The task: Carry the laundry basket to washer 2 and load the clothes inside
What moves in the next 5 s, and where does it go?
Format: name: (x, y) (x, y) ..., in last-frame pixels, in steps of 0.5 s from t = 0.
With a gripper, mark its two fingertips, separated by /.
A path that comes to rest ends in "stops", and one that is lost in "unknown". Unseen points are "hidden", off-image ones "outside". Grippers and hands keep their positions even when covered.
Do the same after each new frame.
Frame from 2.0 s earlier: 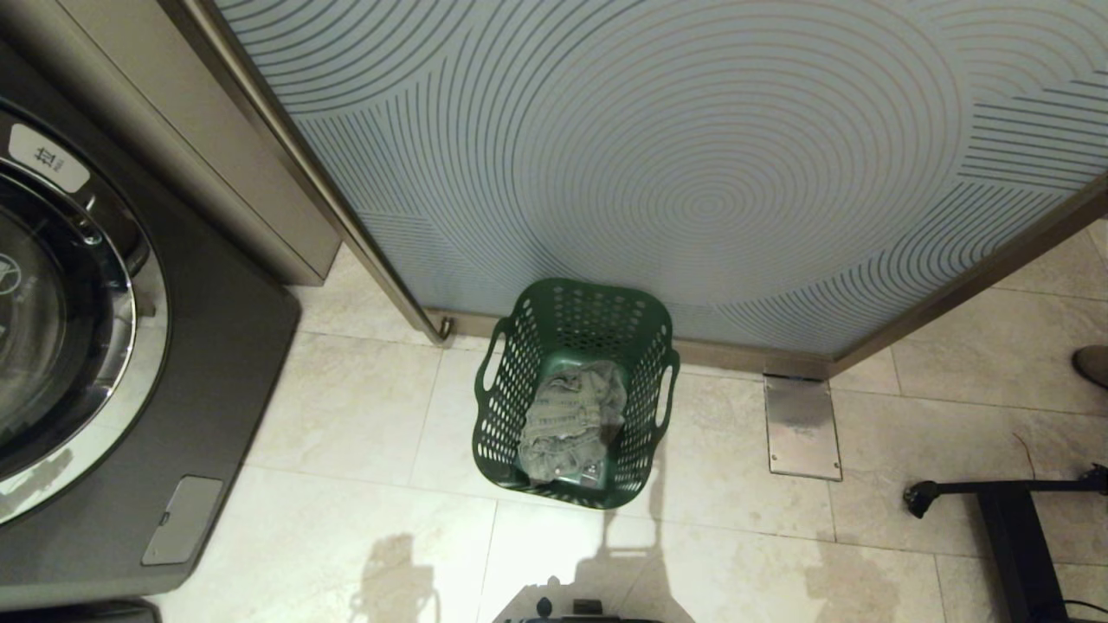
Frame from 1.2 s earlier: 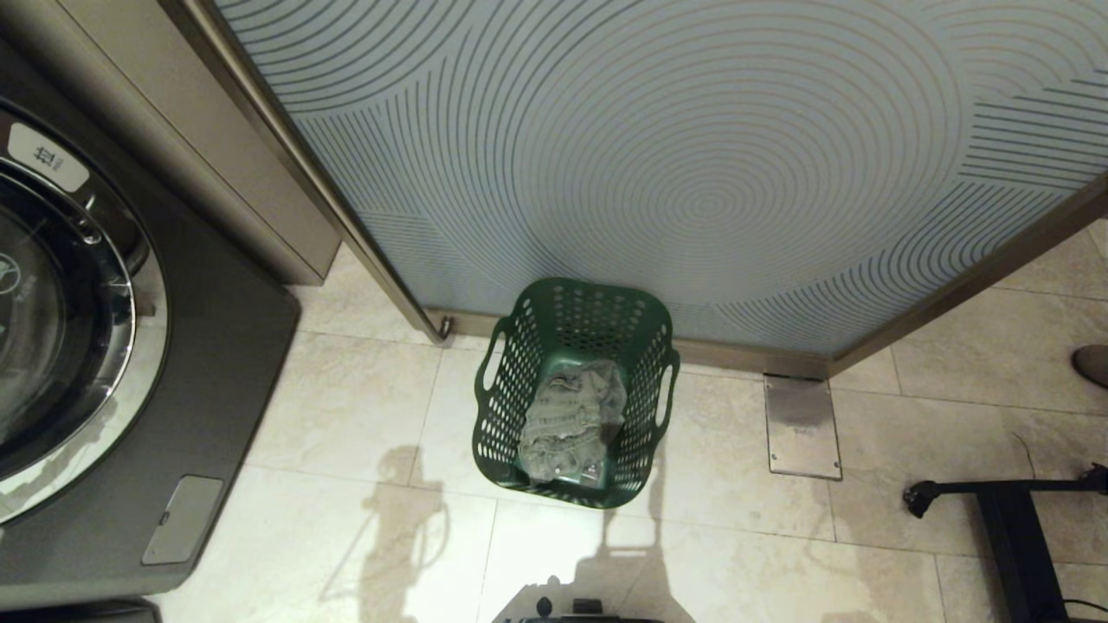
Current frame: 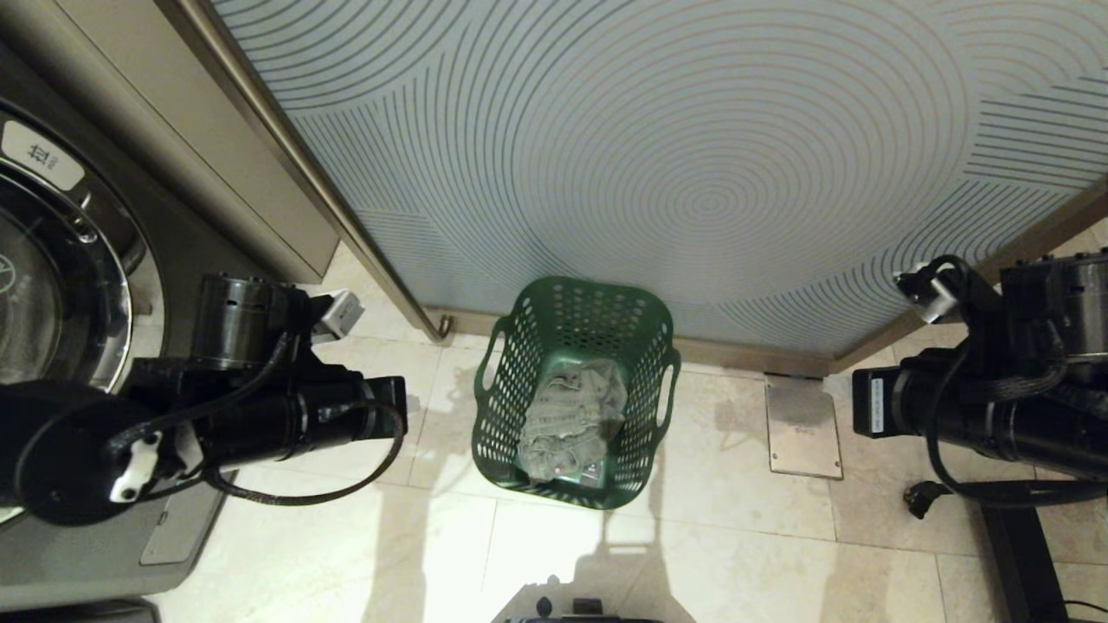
robot's left gripper: (408, 402)/(410, 402) (460, 393)/(462, 393) (478, 382)/(480, 382) (477, 367)/(479, 367) (477, 362)/(479, 362) (467, 366)/(495, 366) (451, 352)/(501, 352) (448, 350)/(502, 350) (453, 361)/(504, 362) stops
robot's right gripper: (830, 380)/(833, 379) (791, 390)/(794, 390) (760, 372)/(763, 371) (729, 369)/(732, 369) (717, 370)/(720, 370) (699, 380)/(728, 377) (672, 368)/(722, 362) (657, 380)/(712, 373) (647, 391)/(703, 385) (641, 383)/(698, 381) (638, 383)/(694, 387)

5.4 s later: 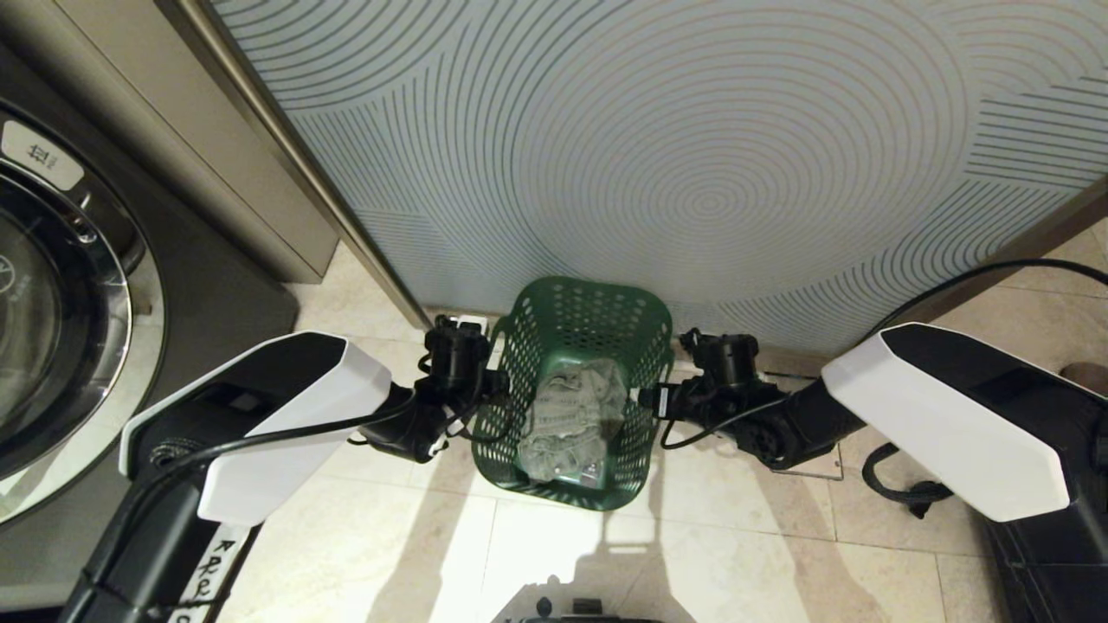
robot's left gripper: (454, 368)/(503, 374) (453, 370)/(502, 376) (450, 369)/(499, 375) (450, 369)/(499, 375) (453, 380)/(496, 384) (475, 386)/(478, 386) (480, 385)/(483, 385) (485, 391)/(488, 392) (485, 389)/(488, 389) (481, 384)/(484, 385) (473, 386)/(476, 386)
robot's right gripper: (632, 390)/(687, 393) (624, 400)/(678, 402) (613, 406)/(668, 406) (626, 409)/(659, 409) (640, 410)/(650, 410) (641, 414)/(650, 414) (647, 414)/(653, 414) (651, 417)/(655, 417) (655, 407)/(660, 407) (664, 400)/(669, 400) (660, 395)/(665, 395)

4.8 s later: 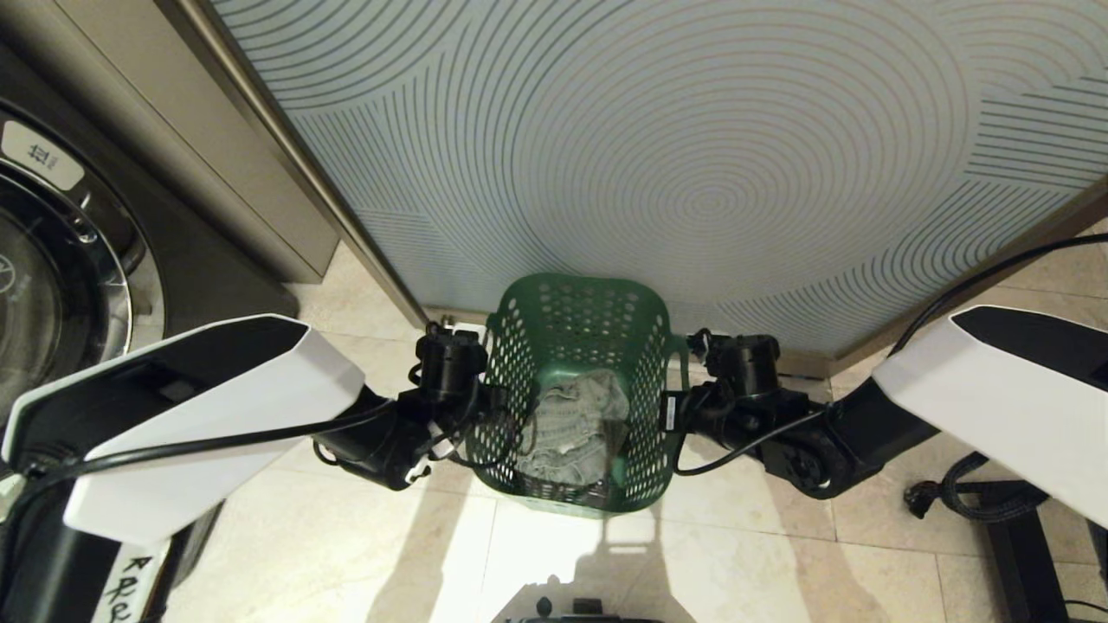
green laundry basket: (573, 393) (568, 393) (559, 386) (553, 379) (552, 378) (552, 384) (552, 388) (551, 390) (551, 392) stops
robot's left gripper: (476, 385)/(479, 386) (468, 384)/(471, 384) (461, 380)/(464, 380) (454, 374)/(458, 374) (456, 369)/(460, 369) (458, 373)/(461, 373) (457, 380)/(461, 380) stops
robot's right gripper: (664, 397)/(669, 397) (655, 393)/(660, 393) (644, 379)/(650, 379) (632, 368)/(638, 367) stops

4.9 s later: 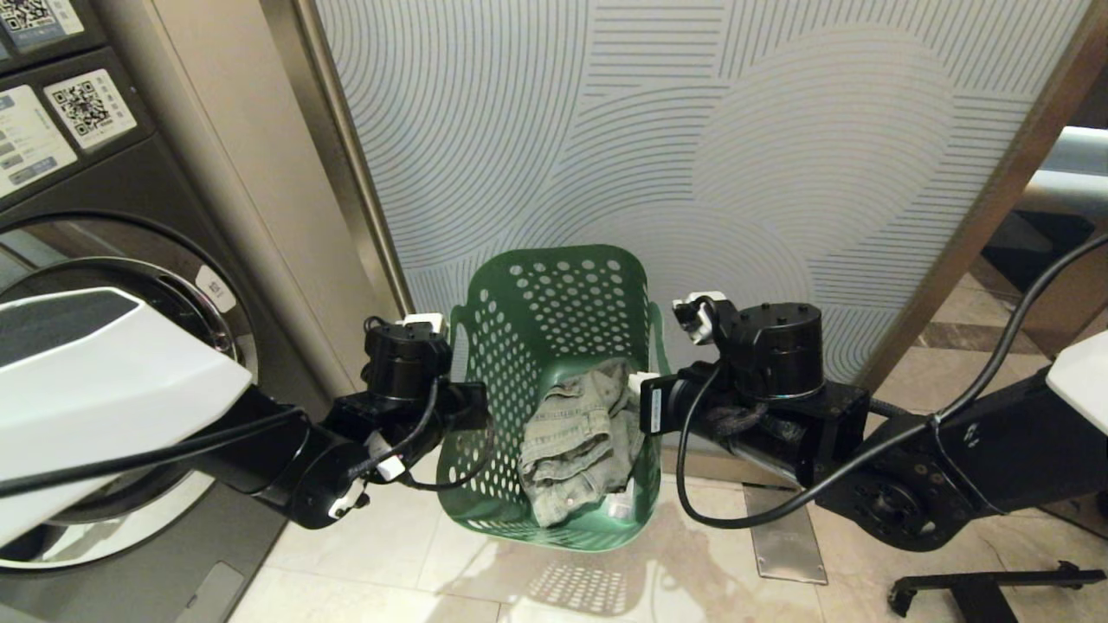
green laundry basket: (552, 398) (552, 403) (552, 407) (552, 410) (552, 411) (552, 413) (552, 415) (552, 418) (554, 424) (556, 440) (560, 461)
robot's left gripper: (457, 387)/(461, 387) (457, 387)/(461, 387) (457, 390)/(461, 390) (456, 393)/(460, 393) (456, 397)/(459, 397) (454, 401)/(458, 401) (453, 400)/(457, 400) (453, 402)/(456, 402) (453, 405)/(456, 405) (455, 411)/(458, 411) (462, 444)/(465, 443)
robot's right gripper: (632, 375)/(637, 374) (631, 379)/(637, 378) (629, 385)/(635, 384) (629, 386)/(635, 385) (631, 391)/(636, 389) (631, 392)/(637, 390) (632, 396)/(637, 394) (632, 396)/(638, 395) (633, 400)/(639, 398) (635, 414)/(641, 411) (644, 451)/(649, 448)

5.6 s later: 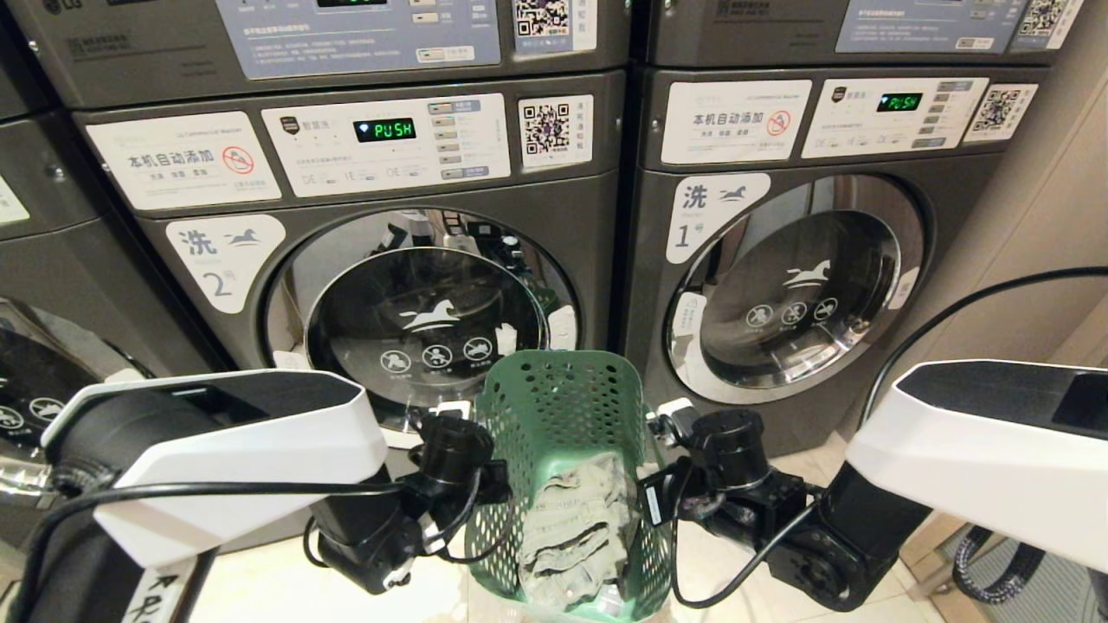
green laundry basket: (564, 486) (575, 486) (580, 486) (584, 483) (588, 478) (597, 475) (605, 472) (611, 472) (616, 466) stops
robot's left gripper: (477, 464)/(481, 463) (490, 460)/(493, 460) (496, 463)/(500, 463) (501, 461)/(504, 461) (509, 457)/(512, 457) (523, 456)/(526, 456) (532, 460)/(535, 460) (536, 461)/(539, 462) (542, 460)/(545, 460) (547, 460)/(550, 460) (548, 461)/(558, 461)
robot's right gripper: (641, 466)/(646, 464) (648, 469)/(653, 467) (649, 472)/(653, 470) (647, 472)/(652, 470) (647, 465)/(652, 464) (655, 461)/(659, 460) (662, 461)/(667, 459) (667, 460)/(671, 458) (668, 451)/(673, 449) (678, 444)/(683, 442) (679, 443)/(691, 438)

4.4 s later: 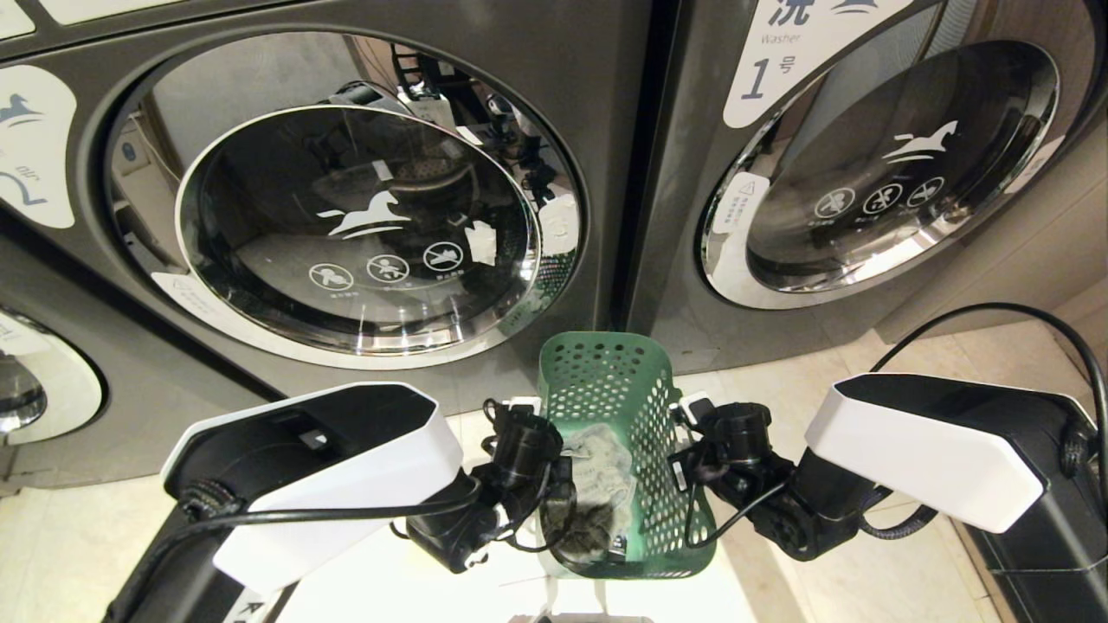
green laundry basket: (621, 457) (625, 460) (621, 483) stops
robot's left gripper: (546, 458)/(549, 458) (551, 460)/(555, 461) (533, 462)/(571, 463) (512, 434)/(570, 433) (496, 411)/(533, 407) (494, 399)/(496, 399) (391, 383)/(394, 382) (245, 509)/(249, 509) (168, 607)/(172, 607) outside outside
robot's right gripper: (677, 443)/(682, 441) (683, 443)/(688, 441) (667, 447)/(704, 433) (670, 449)/(724, 429) (685, 436)/(728, 419) (710, 420)/(712, 419) (824, 425)/(828, 424) (939, 544)/(942, 543) outside outside outside

